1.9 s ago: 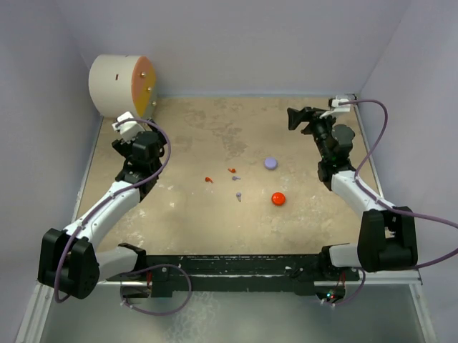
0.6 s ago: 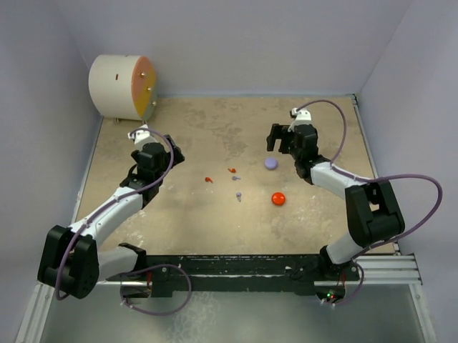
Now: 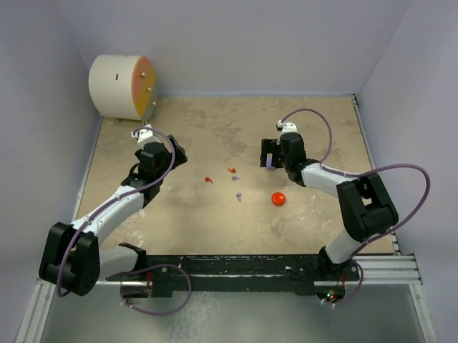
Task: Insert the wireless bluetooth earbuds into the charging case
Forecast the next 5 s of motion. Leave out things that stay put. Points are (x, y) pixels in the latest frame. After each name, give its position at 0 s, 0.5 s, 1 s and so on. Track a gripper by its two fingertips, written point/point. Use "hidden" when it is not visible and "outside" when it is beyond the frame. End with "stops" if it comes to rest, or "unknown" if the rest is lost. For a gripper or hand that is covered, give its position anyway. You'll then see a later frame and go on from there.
purple charging case: (270, 163) (270, 163) hidden hidden (233, 144) (228, 144) (223, 144) (220, 144) stops
robot's left gripper: (162, 159)/(183, 149) (164, 159)/(184, 150) (164, 159)/(184, 150) (174, 153)/(192, 145) (194, 142)/(206, 134) (208, 141)/(215, 136) (210, 142)/(216, 137) (214, 143)/(219, 140) stops
robot's right gripper: (262, 157)/(284, 156) (262, 166)/(283, 164) (262, 164)/(276, 163) (257, 162)/(268, 160) (226, 150)/(236, 145) (216, 151)/(225, 145) (215, 151)/(223, 145) (214, 151)/(223, 145) (214, 150)/(222, 144) (212, 152)/(225, 143) (224, 143)/(244, 133)

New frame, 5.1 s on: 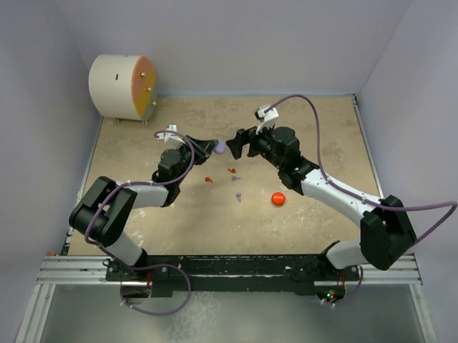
purple charging case: (219, 147) (223, 144) (223, 144) (223, 144) (223, 143) (207, 151) (204, 161) stops
robot's left gripper: (215, 143)/(217, 141) (218, 140)/(219, 138) (218, 139)/(220, 137) (220, 139)/(221, 137) (220, 138)/(221, 136) (204, 146)/(204, 144) (200, 156)/(200, 153) stops
robot's right gripper: (227, 141)/(249, 132) (230, 146)/(251, 139) (230, 143)/(252, 137) (228, 147)/(249, 141) (226, 145)/(247, 139) (230, 151)/(250, 145) (234, 159)/(249, 154) (230, 179)/(241, 174) (230, 186)/(242, 181) (231, 190)/(242, 185) (232, 196)/(242, 191)

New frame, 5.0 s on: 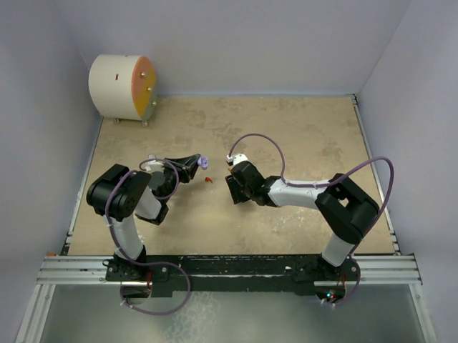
purple charging case: (203, 163) (203, 163) (203, 163) (203, 164) (205, 164) (206, 163) (207, 161) (210, 159) stops
robot's right gripper: (232, 196)/(242, 191) (234, 195)/(241, 192) (237, 194)/(239, 193) (230, 182)/(232, 181) (223, 161)/(225, 160) (224, 150)/(227, 149) (220, 147)/(223, 146) stops

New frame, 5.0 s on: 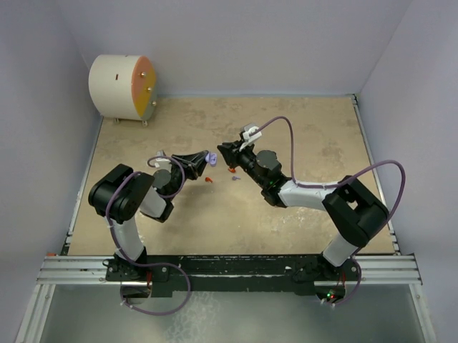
robot's right gripper: (219, 145)/(221, 144) (218, 144)/(220, 143) (218, 146)/(220, 144) (218, 146)/(220, 145) (218, 145)/(220, 144) (217, 145)/(219, 144) (215, 147)/(221, 144) (213, 143)/(230, 134) (214, 134)/(233, 127) (214, 137)/(234, 131) (217, 139)/(236, 135)

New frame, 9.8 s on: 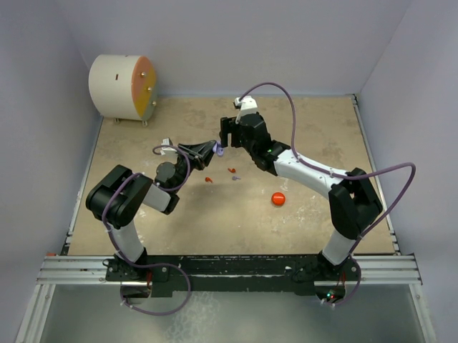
purple earbud: (220, 149) (220, 149) (220, 148) (220, 147) (222, 146) (221, 144) (222, 145) (222, 145) (222, 145) (222, 145) (222, 140)
robot's right gripper: (221, 133)/(241, 129) (221, 138)/(241, 133) (222, 137)/(241, 132) (226, 125)/(247, 121) (223, 126)/(243, 121) (223, 127)/(243, 122) (222, 129)/(242, 124) (222, 130)/(241, 125) (220, 134)/(240, 128) (221, 131)/(241, 126) (233, 121)/(254, 116)

